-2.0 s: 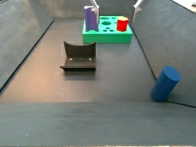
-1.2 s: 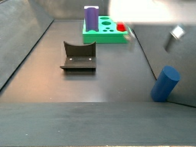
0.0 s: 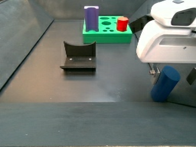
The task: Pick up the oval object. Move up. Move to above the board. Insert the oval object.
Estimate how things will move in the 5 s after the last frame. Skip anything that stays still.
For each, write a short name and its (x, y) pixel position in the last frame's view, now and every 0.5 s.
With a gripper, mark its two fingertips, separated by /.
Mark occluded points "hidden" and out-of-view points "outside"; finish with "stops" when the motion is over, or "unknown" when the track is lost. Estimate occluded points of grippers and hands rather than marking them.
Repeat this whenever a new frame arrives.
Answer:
blue oval peg: (165, 84) (167, 83) (166, 83) (166, 83) (170, 75) (174, 62) (178, 49) (184, 33) (188, 23) stops
gripper: (156, 82)/(187, 82) (162, 83)/(176, 83) (161, 82)/(175, 82) (160, 81)/(174, 82) (163, 73)/(178, 74) (167, 62)/(183, 63) (172, 43)/(188, 45) (179, 25)/(195, 27) (186, 12)/outside stops

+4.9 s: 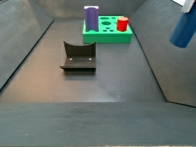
blue oval peg: (188, 23) (188, 23) (188, 23) (188, 23) (188, 23) (177, 15) (153, 5) hidden hidden hidden hidden
gripper: (186, 12)/outside (186, 12)/outside (186, 12)/outside (186, 12)/outside (186, 12)/outside (178, 7)/(195, 9) outside outside outside outside outside

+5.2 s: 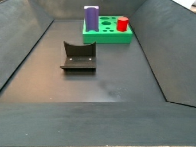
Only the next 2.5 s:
blue oval peg: hidden (111, 1) (110, 1) (109, 2) (107, 4) (105, 6)
gripper: outside outside outside outside outside (103, 0)/(104, 2)

